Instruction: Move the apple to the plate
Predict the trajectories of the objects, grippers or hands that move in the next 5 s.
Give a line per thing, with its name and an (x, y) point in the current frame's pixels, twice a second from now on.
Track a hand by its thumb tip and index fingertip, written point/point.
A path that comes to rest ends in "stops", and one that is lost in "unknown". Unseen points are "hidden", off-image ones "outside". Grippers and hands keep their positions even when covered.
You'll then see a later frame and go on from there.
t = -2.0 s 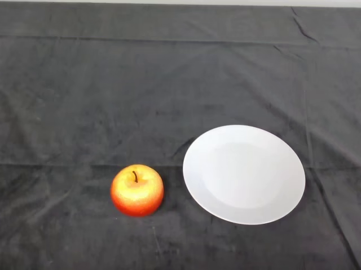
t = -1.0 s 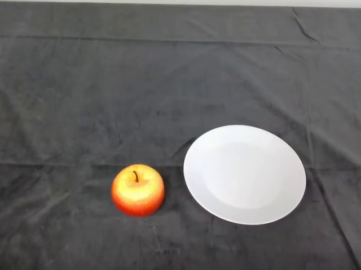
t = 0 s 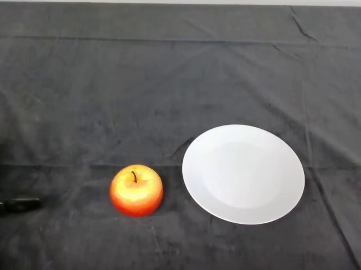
red-yellow apple: (137, 191) (137, 191) (137, 191) (139, 190) (147, 181) (147, 178) (149, 161) (188, 148) (221, 173) (228, 172) (228, 172)
black robot hand: (39, 203)/(0, 115) (80, 222)/(38, 115) (116, 224)/(89, 111) (139, 233)/(125, 114) (156, 212)/(164, 150) (156, 209)/(165, 149) (162, 192)/(164, 130) (199, 179)/(206, 115) (225, 206)/(244, 144) (232, 209)/(241, 109) (210, 203)/(212, 90)

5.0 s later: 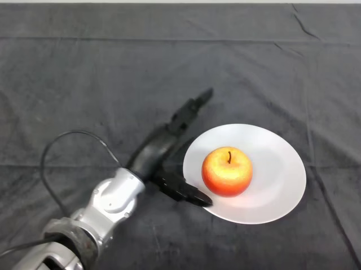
black robot hand: (210, 203)/(212, 90) (175, 192)/(155, 70) (104, 167)/(28, 66) (59, 146)/(0, 67) (14, 147)/(0, 84) outside outside outside outside outside outside

